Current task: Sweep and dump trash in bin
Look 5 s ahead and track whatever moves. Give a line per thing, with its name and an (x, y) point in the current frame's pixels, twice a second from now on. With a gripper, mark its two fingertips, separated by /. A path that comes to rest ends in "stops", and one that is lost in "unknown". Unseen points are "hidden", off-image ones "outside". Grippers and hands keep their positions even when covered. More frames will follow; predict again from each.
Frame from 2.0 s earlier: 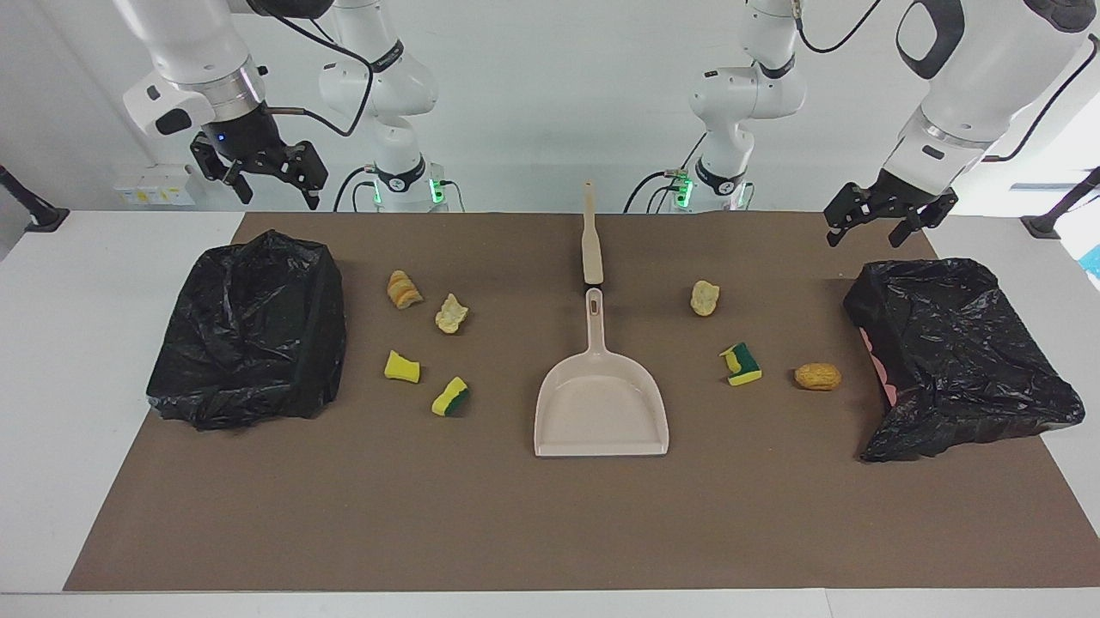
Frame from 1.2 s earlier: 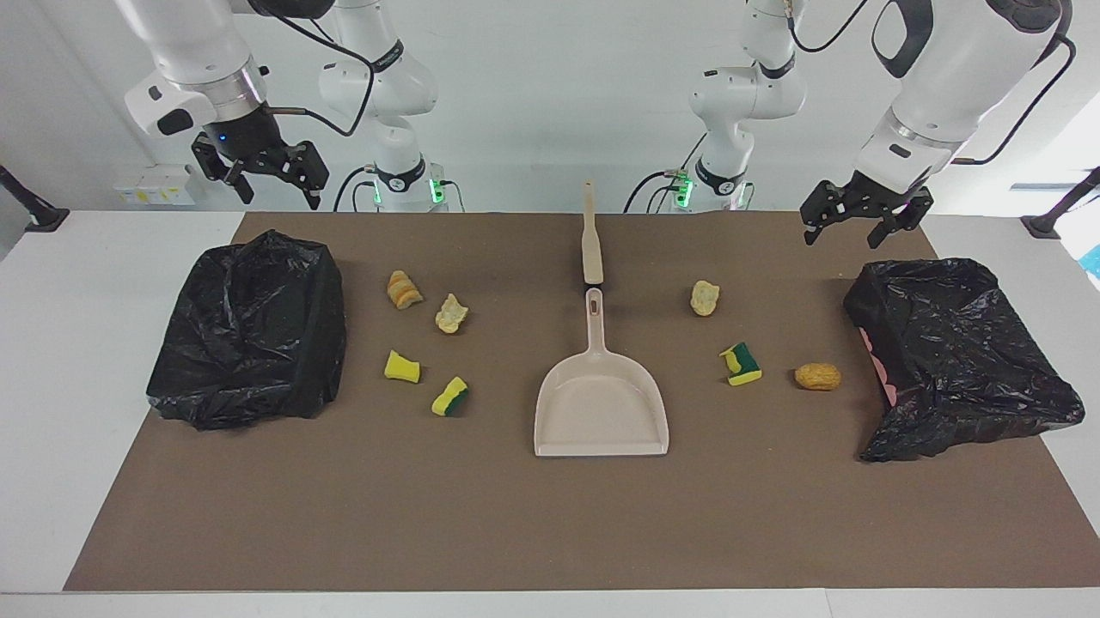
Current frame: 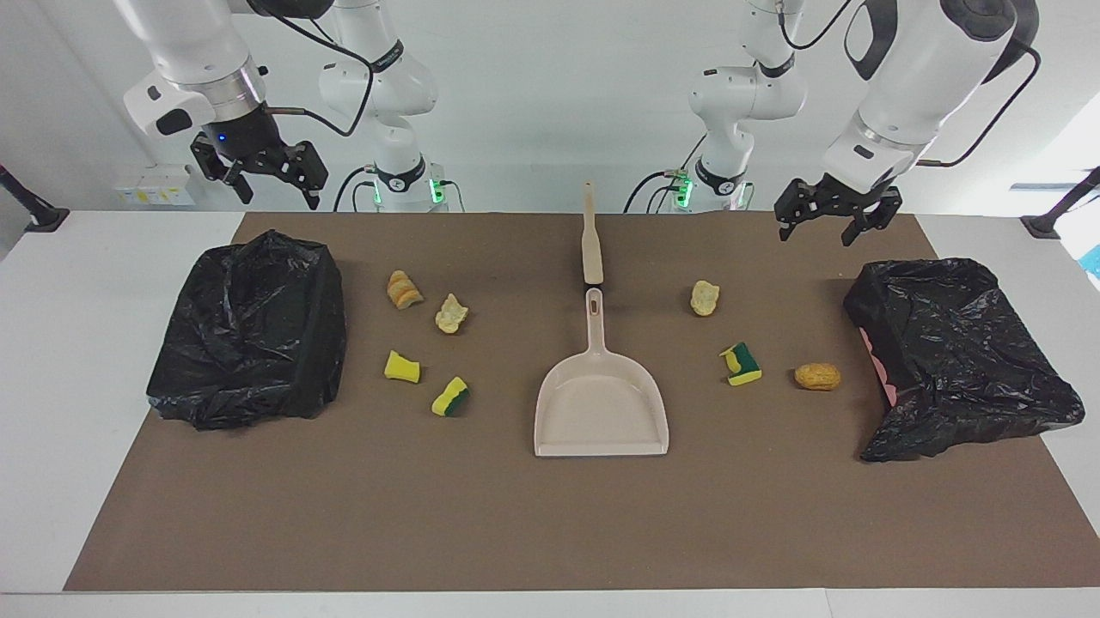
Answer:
beige dustpan: (600, 397) (600, 397) (600, 397) (600, 397) (600, 397) (600, 397) (600, 397) (603, 398) (573, 400) (573, 369) (572, 339)
beige hand brush: (591, 244) (591, 244) (591, 244) (591, 244) hidden hidden hidden hidden (610, 263) (676, 285) (754, 307)
robot's left gripper: (740, 237)/(796, 240) (664, 219)/(716, 221) (620, 200)/(668, 205) (593, 214)/(635, 219) (574, 217)/(614, 221) (573, 214)/(609, 219) (576, 216)/(606, 219) (584, 217)/(595, 218) (594, 225)/(605, 225) (643, 246)/(655, 245) (725, 270)/(737, 267)
robot's right gripper: (256, 200)/(318, 205) (290, 229)/(353, 229) (385, 280)/(444, 282) (498, 320)/(550, 322) (557, 324)/(600, 324) (575, 321)/(609, 319) (585, 325)/(600, 324) (577, 331)/(593, 330) (519, 331)/(534, 325) (496, 316)/(507, 303) (490, 317)/(495, 303)

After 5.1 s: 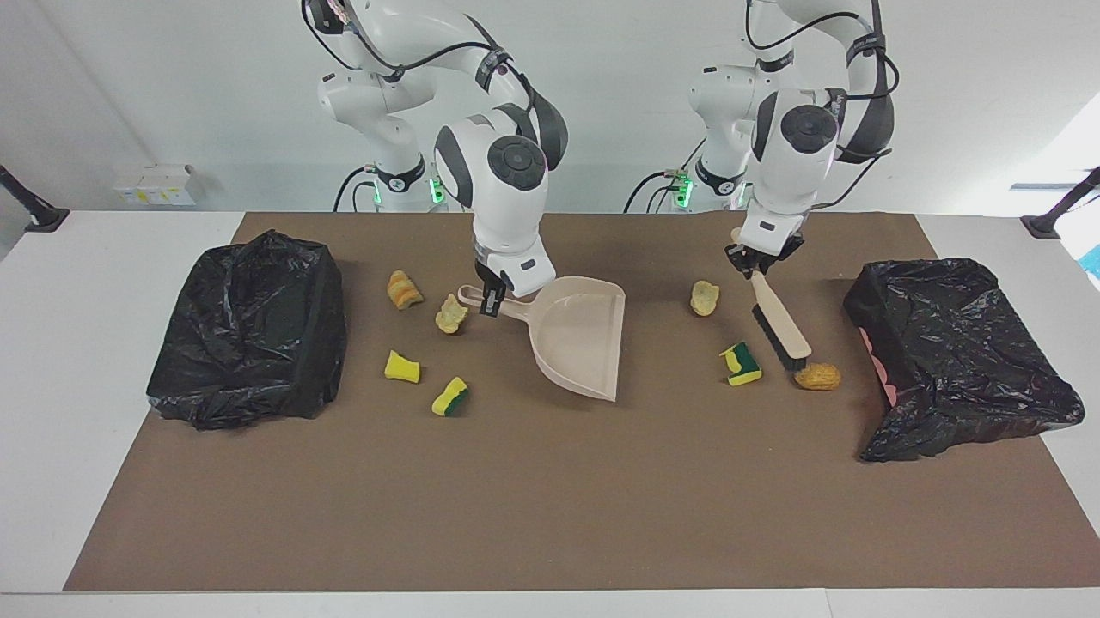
beige hand brush: (775, 312) (834, 315) (821, 348) (738, 341) (699, 330) (673, 317) (675, 302) (713, 274) (717, 265) (686, 276) (635, 292)
green and yellow sponge: (741, 364) (741, 364) (740, 364) (694, 336) (654, 324) (615, 316) (590, 311) stops
golden bread roll: (816, 376) (815, 376) (794, 378) (708, 361) (656, 352) (613, 346) (589, 345) stops
pale yellow food piece: (705, 297) (705, 297) (705, 297) (705, 297) (705, 297) (705, 297) (705, 297) (705, 297) (705, 297) (674, 308) (620, 326)
robot's left gripper: (744, 275)/(756, 272) (828, 283)/(841, 280) (806, 309)/(819, 309) (731, 305)/(744, 307) (653, 286)/(665, 287) (618, 277)/(630, 278) (657, 270)/(667, 265) (680, 249)/(688, 240) (675, 245)/(685, 239) (650, 262)/(661, 260) (603, 263)/(614, 262)
robot's right gripper: (490, 315)/(494, 301) (508, 315)/(509, 302) (511, 323)/(511, 310) stops

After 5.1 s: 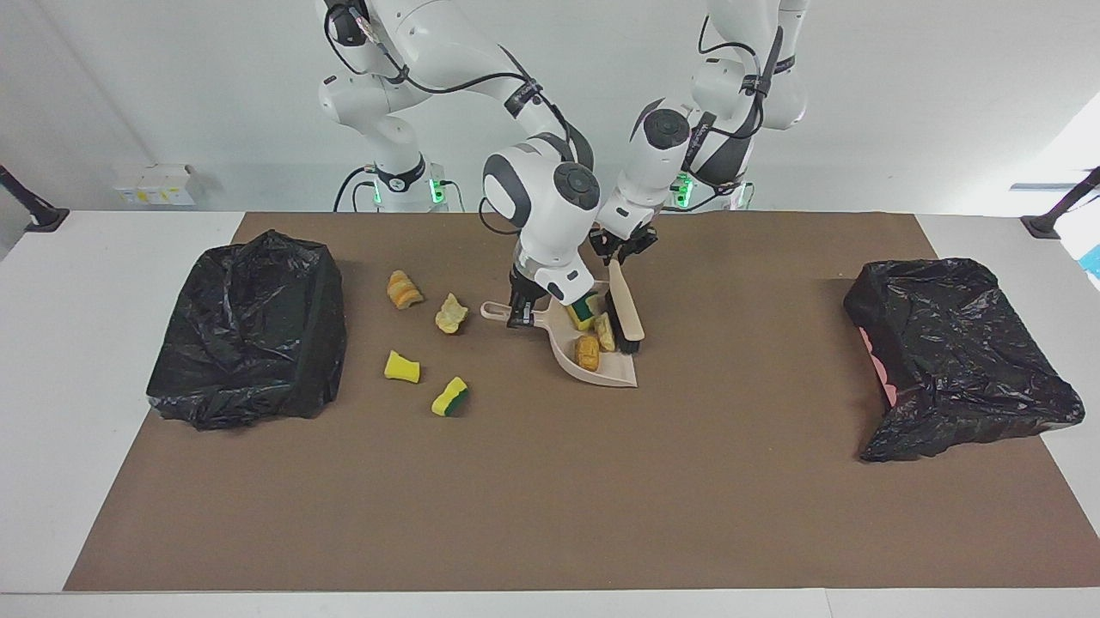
beige dustpan: (584, 331) (584, 333) (563, 355) (516, 341) (464, 321) (340, 268) (271, 245) (231, 245) (220, 256) stops
beige hand brush: (621, 297) (656, 303) (668, 307) (625, 280) (604, 260) stops
green and yellow sponge: (583, 311) (581, 311) (570, 331) (524, 314) (473, 292) (351, 240) (286, 220) (247, 221) (235, 233) (233, 246) (251, 247)
golden bread roll: (588, 352) (586, 354) (563, 378) (513, 365) (458, 345) (330, 293) (262, 268) (224, 267) (215, 279) (221, 293) (296, 306)
pale yellow food piece: (605, 331) (605, 331) (591, 355) (543, 340) (491, 319) (364, 264) (298, 240) (262, 241) (252, 257) (249, 273) hidden
robot's left gripper: (604, 264)/(615, 263) (642, 274)/(653, 272) (644, 274)/(655, 272) (606, 251)/(617, 249) (581, 228)/(592, 227) (577, 236)/(608, 231) (609, 263)/(648, 251) (681, 309)/(723, 298) (760, 308)/(808, 304) (807, 264)/(862, 263) (816, 243)/(872, 244)
robot's right gripper: (512, 326)/(512, 313) (508, 329)/(509, 315) (485, 345)/(487, 331) (434, 337)/(437, 322) (347, 301)/(351, 287) (230, 261)/(235, 247) (146, 242)/(152, 229) (105, 238)/(111, 225) (107, 241)/(114, 227) (133, 217)/(142, 204) (115, 203)/(122, 190)

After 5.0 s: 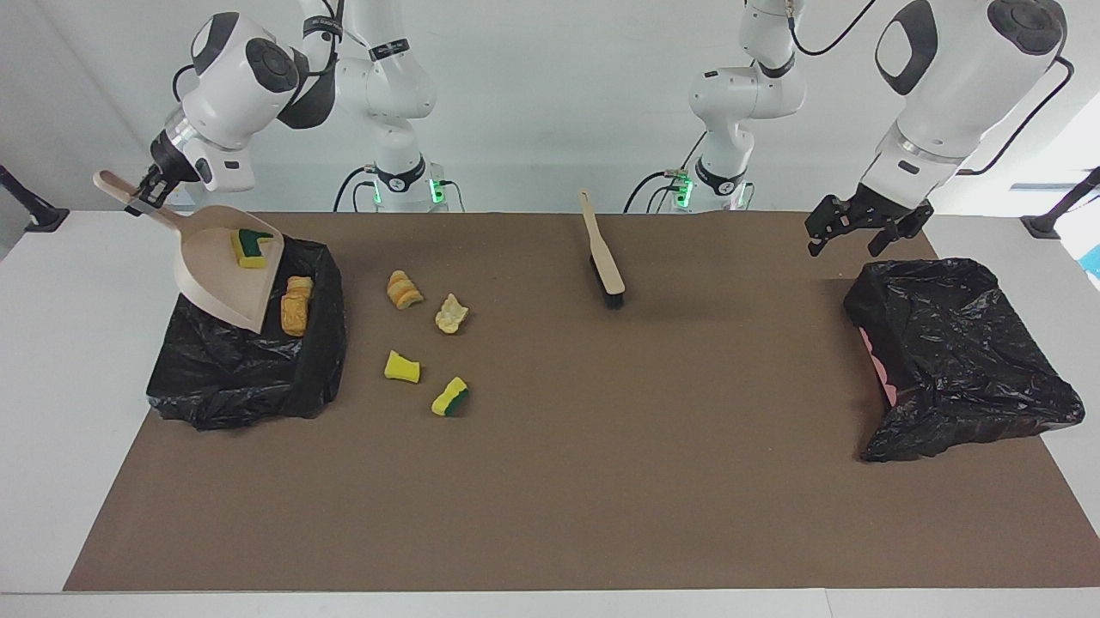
beige dustpan: (220, 259) (188, 248) (182, 245) (203, 253) (259, 292) (333, 337) (436, 385) (524, 412) (572, 415) (613, 412) (619, 408)
green and yellow sponge: (253, 247) (229, 243) (248, 266) (263, 282) hidden hidden (263, 282) stops
robot's right gripper: (116, 203)/(122, 191) (100, 186)/(107, 174) (96, 173)/(104, 161) (112, 177)/(125, 167) (189, 225)/(207, 218) (296, 268)/(316, 264) (424, 302)/(443, 300) (541, 328)/(558, 328) (594, 335)/(610, 335) (608, 332)/(624, 332) (595, 333)/(634, 334)

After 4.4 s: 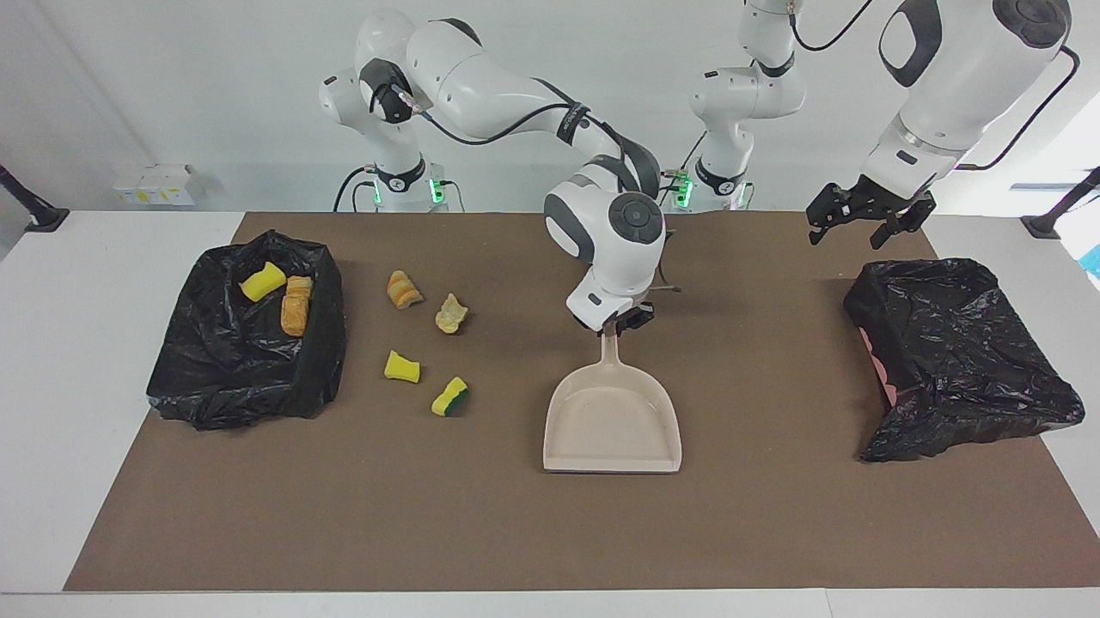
beige dustpan: (612, 412) (618, 408) (621, 407) (621, 407) (621, 407) (621, 407) (621, 407) (621, 407) (621, 408) (637, 419) (671, 428)
beige hand brush: hidden hidden hidden (603, 256) (603, 256) (603, 256) (603, 256) (603, 255) (599, 253) (591, 251) (558, 247)
robot's left gripper: (816, 240)/(873, 243) (816, 240)/(873, 243) (816, 240)/(873, 243) (816, 240)/(873, 243) (809, 249)/(867, 253) (732, 296)/(788, 305) (647, 338)/(698, 347) (604, 336)/(651, 344) (601, 337)/(645, 342) (620, 345)/(635, 347) (694, 365)/(710, 371)
robot's right gripper: (608, 332)/(624, 332) (596, 333)/(633, 334) (587, 311)/(638, 311) (559, 239)/(610, 239) (563, 205)/(608, 203) (558, 203)/(600, 200) (567, 212)/(606, 207) (566, 213)/(599, 208) (576, 214)/(589, 212) (577, 214)/(588, 212) (566, 198)/(577, 198)

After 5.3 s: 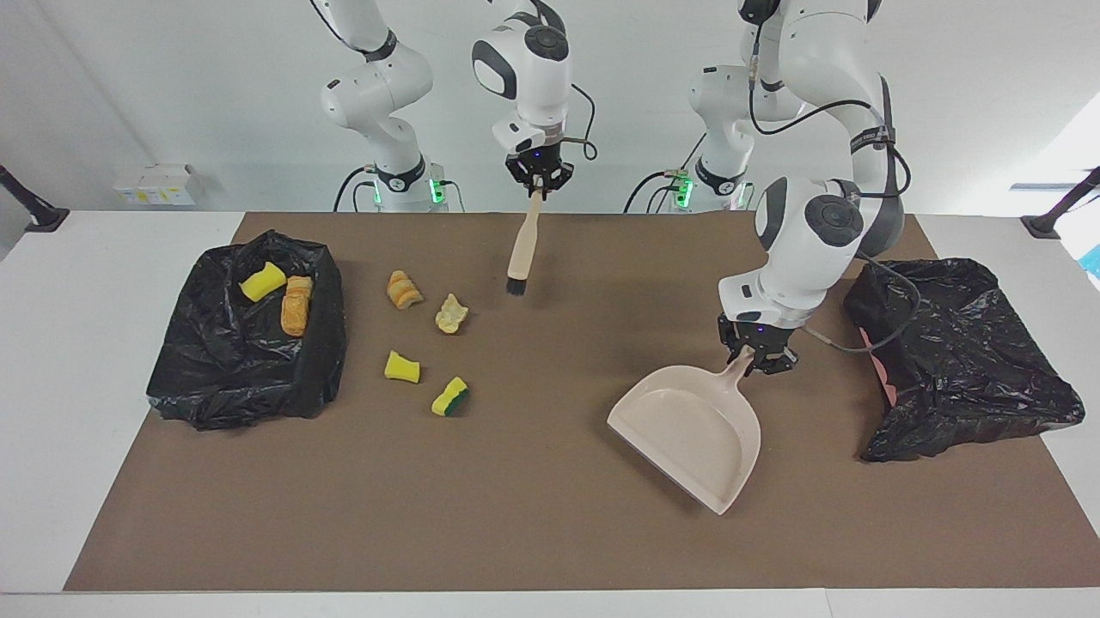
beige dustpan: (694, 427) (677, 404) (607, 343) (590, 326) (585, 323) (581, 326) (578, 329) (578, 332) (582, 336) stops
beige hand brush: (524, 242) (488, 248) (382, 264) (387, 260) (413, 271) (479, 282) (538, 273) (560, 268) (528, 293) (450, 344) (373, 357)
striped croissant piece: (404, 290) (404, 290) (404, 290) (404, 290) (427, 299) (496, 307) (563, 303) (579, 307) (577, 312) stops
pale pastry piece: (450, 314) (450, 314) (450, 314) (450, 314) (465, 317) (512, 323) (560, 328) (576, 341) (582, 356) (591, 360) (591, 362)
robot's left gripper: (731, 363)/(746, 373) (727, 348)/(735, 362) (673, 318)/(677, 332) (650, 303)/(653, 316) (645, 304)/(647, 317) (642, 308)/(645, 321) (641, 311)/(644, 323) (641, 311)/(644, 323) (644, 311)/(647, 323) stops
robot's right gripper: (533, 196)/(544, 198) (467, 218)/(478, 224) (421, 219)/(430, 227) (419, 210)/(429, 217) (444, 228)/(455, 232) (495, 233)/(507, 234) (525, 217)/(537, 215) (537, 218)/(549, 215) (536, 238)/(549, 236) (450, 288)/(464, 287) (374, 296)/(388, 297)

